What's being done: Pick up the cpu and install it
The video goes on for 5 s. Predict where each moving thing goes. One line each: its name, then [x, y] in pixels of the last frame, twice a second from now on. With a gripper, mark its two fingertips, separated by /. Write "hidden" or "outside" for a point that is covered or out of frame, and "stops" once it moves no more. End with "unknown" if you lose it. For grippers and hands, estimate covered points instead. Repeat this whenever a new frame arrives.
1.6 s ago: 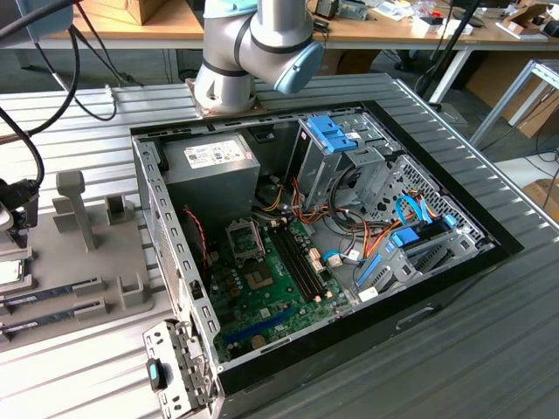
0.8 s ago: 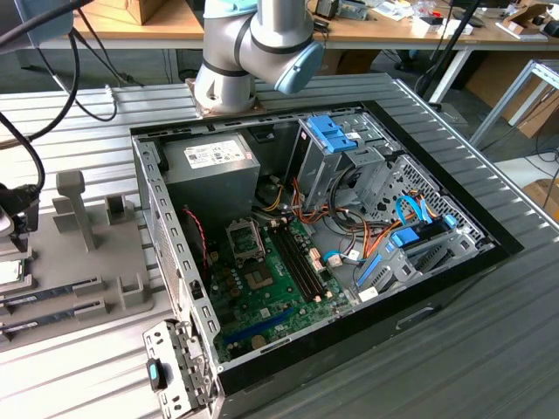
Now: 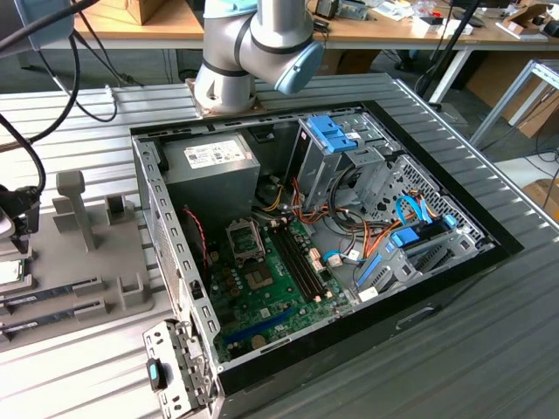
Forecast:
gripper: [23, 247]/outside [23, 248]/outside [24, 249]/outside [25, 251]/outside [26, 252]/outside [26, 253]/outside [27, 254]/outside [28, 257]/outside [27, 261]/outside [28, 264]/outside [27, 266]/outside

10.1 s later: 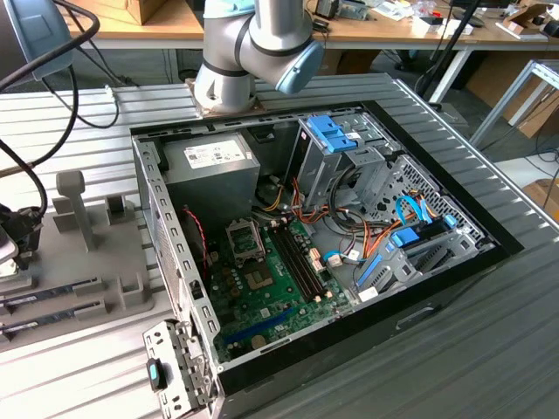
silver and green CPU chip: [5, 266] [5, 265] [4, 263] [4, 262] [4, 261] [4, 260] [3, 259] [3, 258] stops
gripper: [22, 264]/outside [21, 262]/outside [20, 261]/outside [19, 259]/outside [19, 259]/outside [18, 258]/outside [18, 258]/outside [17, 257]/outside [16, 256]/outside stops

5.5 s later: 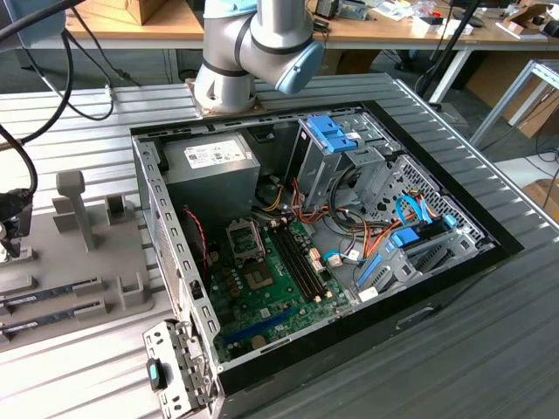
gripper: [13, 251]/outside [12, 250]/outside [12, 249]/outside [11, 248]/outside [10, 247]/outside [9, 245]/outside [8, 243]/outside [7, 241]/outside [6, 240]/outside stops

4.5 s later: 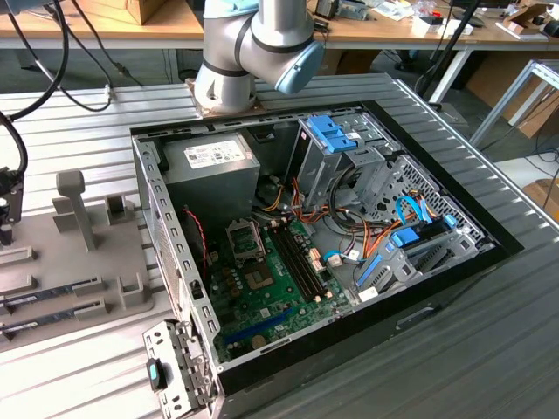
gripper: [5, 238]/outside [4, 237]/outside [2, 235]/outside [1, 233]/outside [0, 231]/outside outside outside outside outside stops

